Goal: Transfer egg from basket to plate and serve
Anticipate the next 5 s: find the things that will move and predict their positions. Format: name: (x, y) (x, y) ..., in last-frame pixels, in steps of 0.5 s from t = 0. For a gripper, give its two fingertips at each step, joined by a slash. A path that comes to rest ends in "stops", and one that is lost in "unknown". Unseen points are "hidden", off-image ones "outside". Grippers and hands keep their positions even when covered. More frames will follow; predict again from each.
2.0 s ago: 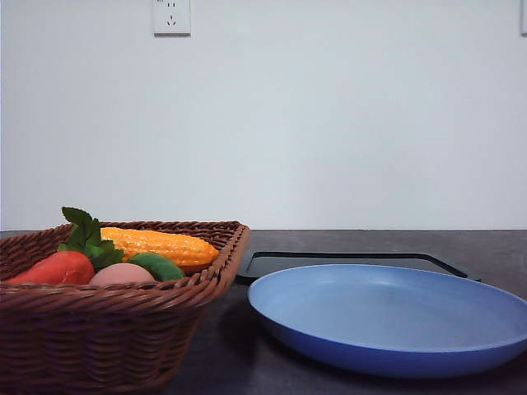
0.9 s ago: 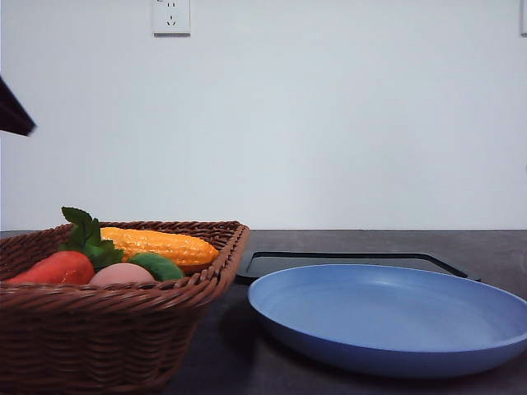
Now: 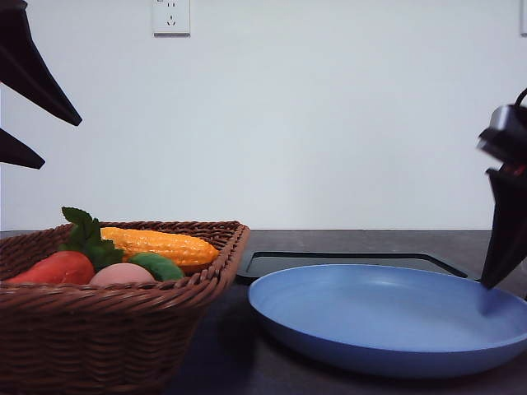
pinkish brown egg: (123, 284) (123, 284) (123, 284) (123, 284) (123, 284) (113, 283) (114, 251) (175, 107) (264, 47) (280, 102) (297, 157)
blue plate: (393, 319) (393, 319) (418, 287) (450, 220) (457, 207) (457, 207) (452, 204) (420, 194) (371, 204) (365, 208) (360, 212)
left gripper: (79, 123)/(42, 165) (79, 123)/(42, 165) (98, 135)/(43, 196) (139, 211)/(66, 261) (157, 267)/(74, 292) (148, 289)/(79, 299) (148, 256)/(91, 269) (210, 101)/(163, 137) (302, 23)/(252, 76) (324, 33)/(262, 88) (346, 42)/(272, 100)
right gripper: (486, 286)/(525, 317) (483, 318)/(506, 334) (503, 277)/(525, 295) outside outside outside outside outside (471, 199)/(492, 216) (466, 201)/(487, 219) (461, 204)/(483, 222)

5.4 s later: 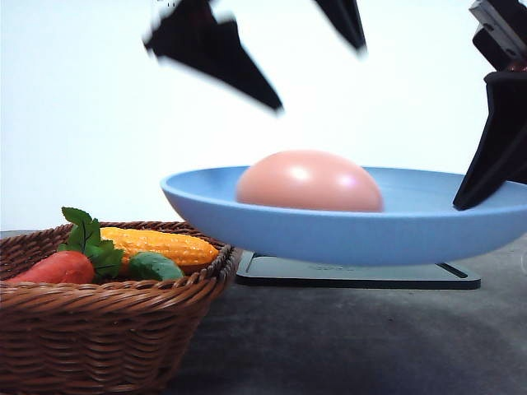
pinkish brown egg: (310, 197) (317, 195) (312, 222) (305, 245) (310, 240) stops
blue plate: (356, 215) (343, 208) (343, 229) (342, 257) stops
left gripper: (361, 49)/(280, 109) outside outside outside outside outside (54, 23)/(48, 27) (31, 62)/(25, 68) (11, 68)/(5, 76) (5, 61)/(2, 70) outside
right gripper: (458, 206)/(479, 225) (429, 199)/(446, 210) (413, 221)/(425, 227) (404, 253)/(417, 259) (399, 233)/(423, 250) (440, 130)/(451, 137) (458, 41)/(465, 45) (452, 72)/(458, 78) (441, 116)/(446, 124) stops

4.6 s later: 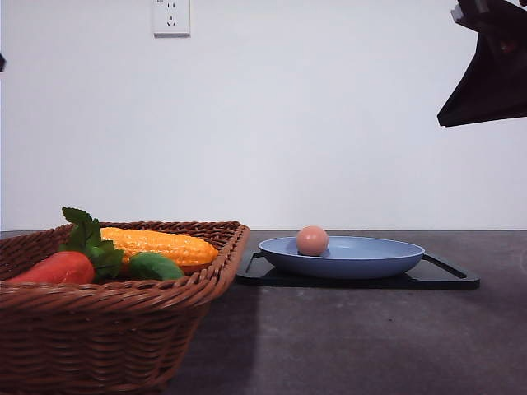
right gripper: (438, 118)/(443, 126) (438, 118)/(443, 126) (437, 115)/(442, 124) (437, 115)/(442, 124) (437, 115)/(442, 124) (469, 92)/(473, 100) outside outside outside outside outside

